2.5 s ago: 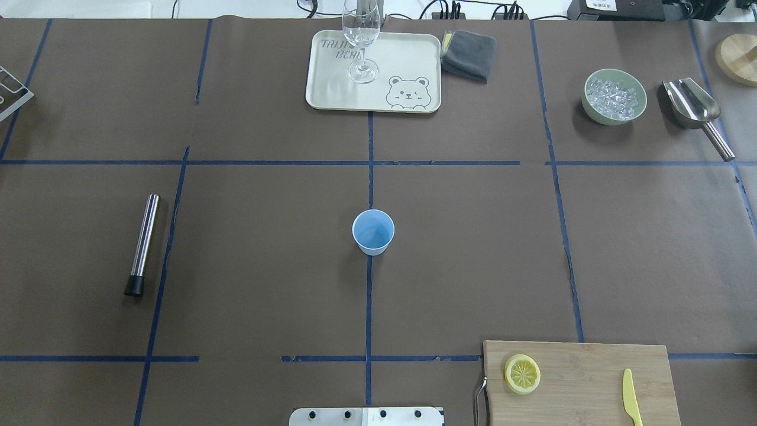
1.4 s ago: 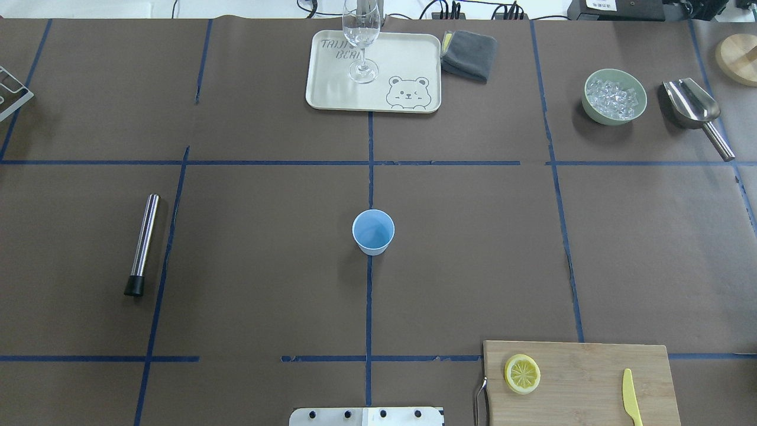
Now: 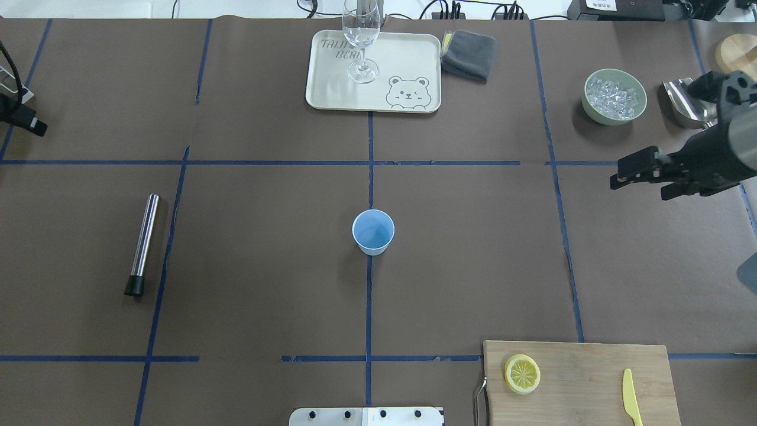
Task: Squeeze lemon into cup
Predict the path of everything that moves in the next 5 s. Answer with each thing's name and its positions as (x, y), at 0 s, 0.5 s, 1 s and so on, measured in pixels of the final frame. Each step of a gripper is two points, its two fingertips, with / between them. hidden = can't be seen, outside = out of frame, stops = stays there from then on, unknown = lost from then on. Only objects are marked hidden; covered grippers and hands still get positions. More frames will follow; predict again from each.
robot's left gripper: (5, 125)/(48, 133) (72, 142)/(115, 145) (99, 152)/(142, 155) (116, 163)/(158, 167) stops
robot's right gripper: (605, 189)/(653, 199) (545, 244)/(593, 253) (503, 306)/(551, 312) (487, 350)/(535, 354) (494, 360)/(542, 364) (499, 365)/(547, 368) (497, 373)/(544, 375) (498, 373)/(545, 375) (504, 373)/(536, 375) (504, 372)/(536, 373) (510, 365)/(537, 367)

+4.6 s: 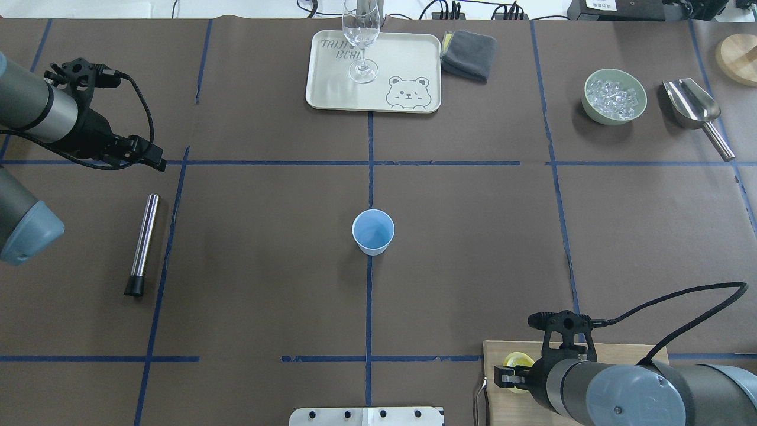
lemon slice: (520, 369) (522, 362) (524, 355) (525, 345) (522, 332) (482, 303) (444, 275) (409, 247) (380, 226) (374, 231) (372, 236)
lemon slice: (520, 372) (523, 365) (527, 359) (536, 352) (542, 348) (543, 348) hidden hidden hidden hidden hidden
robot's right gripper: (504, 371)/(536, 373) (512, 363)/(535, 365) (511, 356)/(536, 359) (511, 345)/(535, 348) (509, 329)/(534, 334) (478, 303)/(503, 309) (422, 263)/(449, 270) (389, 232)/(415, 239) (370, 217)/(395, 224) (359, 214)/(388, 221) (344, 208)/(392, 222)

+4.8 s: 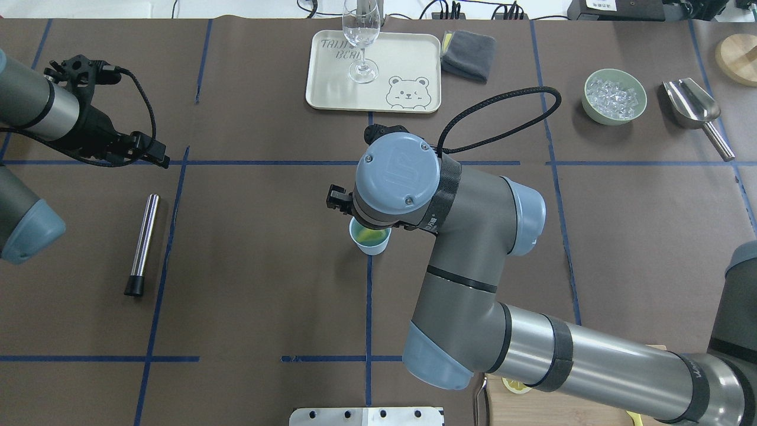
steel muddler with black tip: (142, 246) (142, 246) (142, 246) (142, 246) (142, 246) (143, 246) (144, 245) (149, 221) (168, 179) (199, 137) (230, 94)
robot's left gripper: (123, 161)/(165, 164) (123, 161)/(165, 164) (123, 185)/(165, 186) (117, 213)/(160, 214) (122, 222)/(164, 223) (126, 227)/(168, 228) (142, 230)/(156, 231) (147, 213)/(160, 213) (156, 152)/(171, 154) (158, 99)/(174, 100) (219, 74)/(235, 76)
robot's right gripper: (350, 211)/(389, 221) (345, 207)/(393, 220) (387, 188)/(435, 199) (451, 169)/(501, 175) (510, 150)/(559, 151) (529, 144)/(578, 144) (532, 143)/(582, 143) (555, 142)/(605, 140) (656, 146)/(705, 140) (745, 167)/outside outside

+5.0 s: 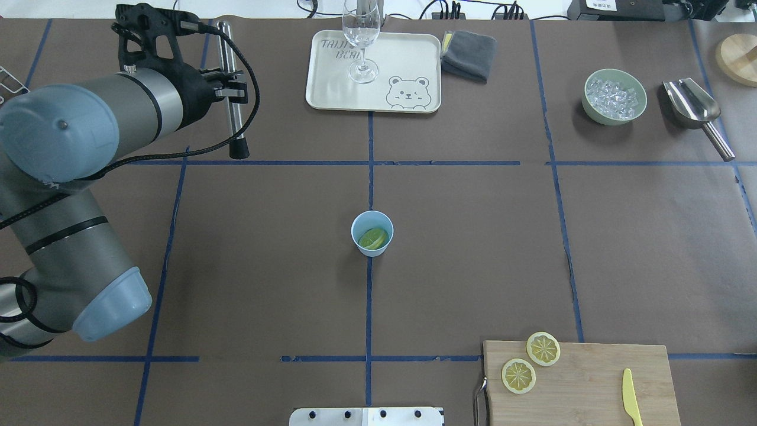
steel muddler with black tip: (232, 91) (267, 78) (302, 107) (334, 144) (358, 164) (364, 192) (364, 204) (366, 207) (368, 210) (371, 208) (369, 191)
robot's left gripper: (222, 72)/(238, 74) (254, 48)/(271, 50) (299, 95)/(315, 97) (331, 130)/(348, 133) (347, 146)/(364, 150) (353, 170)/(368, 174) (353, 185)/(368, 189) (357, 189)/(371, 193) (357, 193)/(371, 197) (360, 193)/(375, 197) (366, 174)/(382, 180)

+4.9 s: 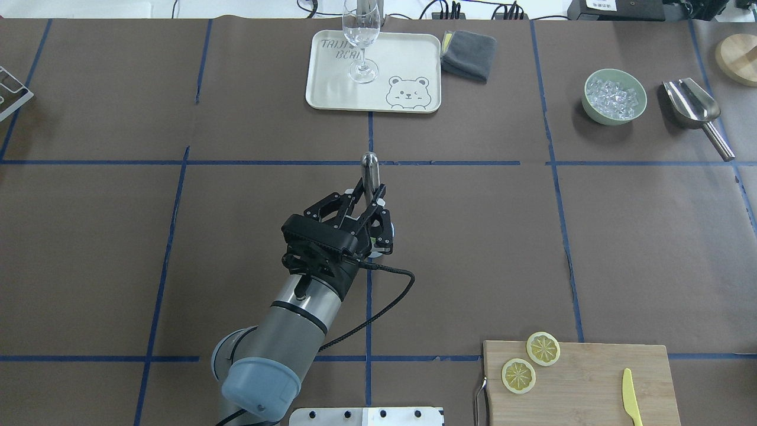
steel muddler with black tip: (373, 201) (356, 157) (322, 125) (253, 145) (192, 176) (137, 179) (107, 202) (96, 215) (89, 225) (87, 234) (89, 238)
robot's left gripper: (365, 179)/(381, 185) (365, 136)/(382, 144) (324, 105)/(337, 116) (249, 121)/(258, 132) (196, 156)/(207, 165) (138, 158)/(153, 162) (103, 183)/(119, 185) (92, 198)/(107, 200) (80, 211)/(96, 212) (84, 219)/(99, 221) (75, 220)/(117, 225)

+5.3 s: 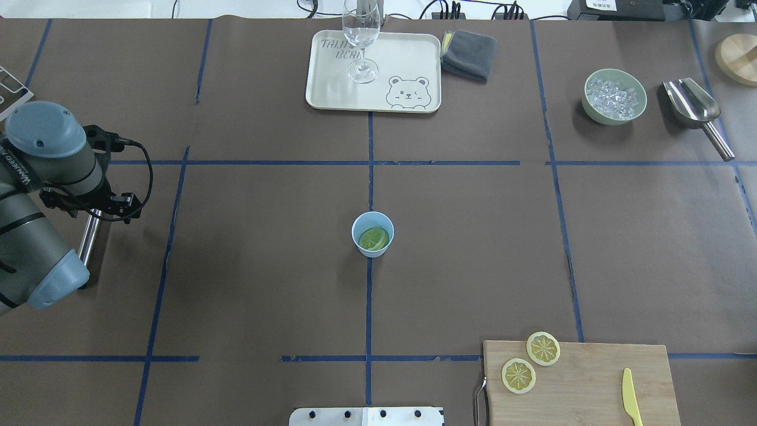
robot's left gripper: (75, 212)/(124, 218) (34, 160)/(86, 169) outside outside outside outside outside stops

